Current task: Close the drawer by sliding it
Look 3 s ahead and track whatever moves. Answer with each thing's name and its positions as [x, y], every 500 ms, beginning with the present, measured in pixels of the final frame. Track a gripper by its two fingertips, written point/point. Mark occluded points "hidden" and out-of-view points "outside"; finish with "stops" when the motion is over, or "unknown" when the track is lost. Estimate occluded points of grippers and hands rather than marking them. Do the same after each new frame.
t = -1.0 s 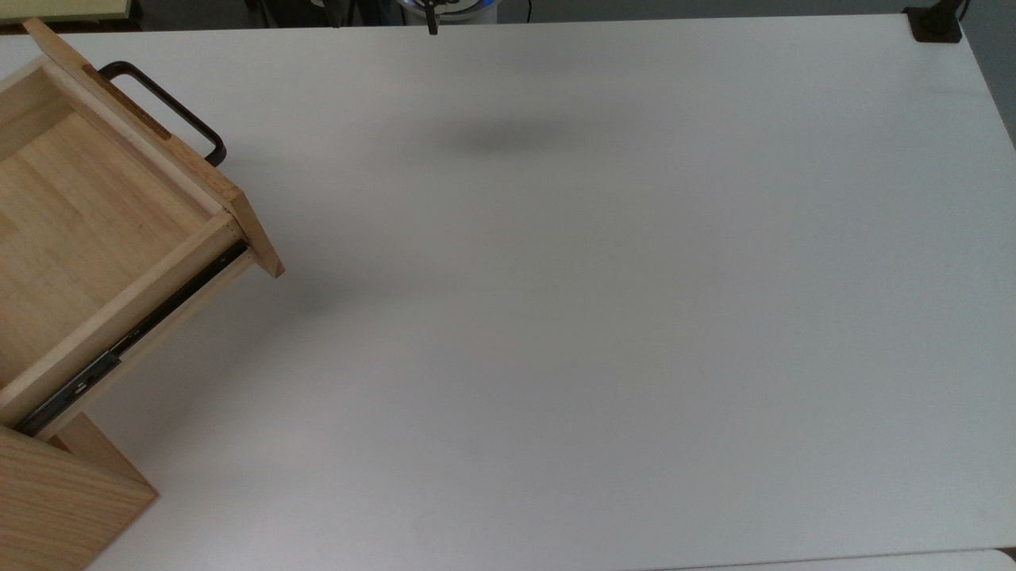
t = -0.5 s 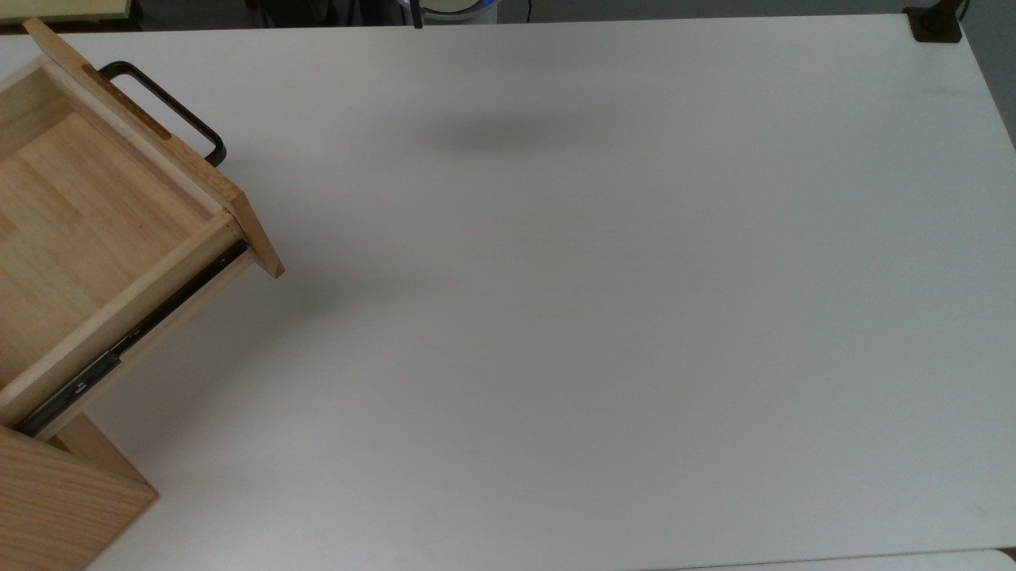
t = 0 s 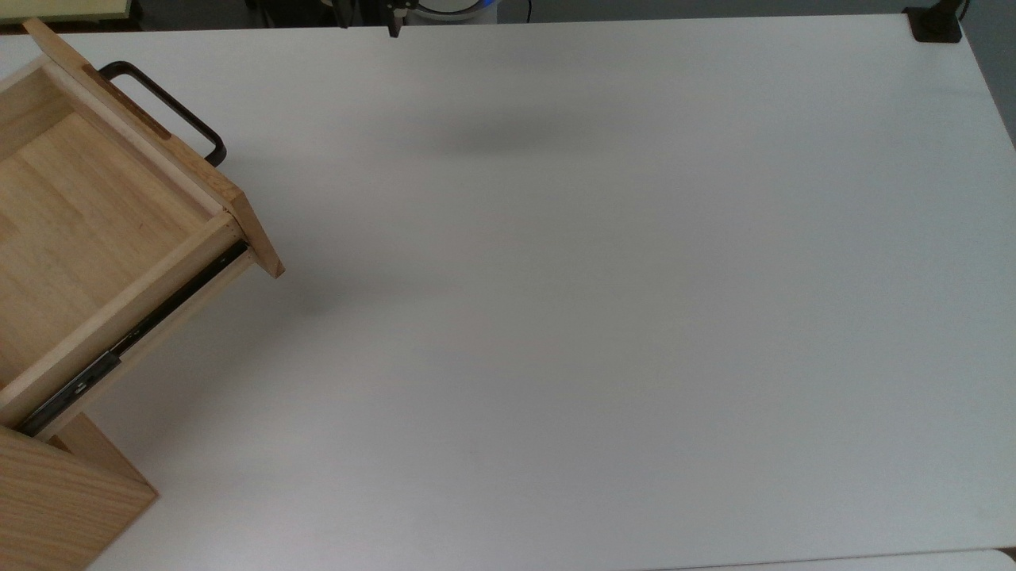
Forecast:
wooden drawer with black handle: [111, 232] [111, 232] [109, 234] [60, 284] [19, 355] [16, 416] [13, 425]
gripper: [343, 24]/[393, 30] [294, 62]/[295, 63] [222, 121]/[222, 122] [144, 174]/[144, 175] [55, 245]/[55, 246] outside outside

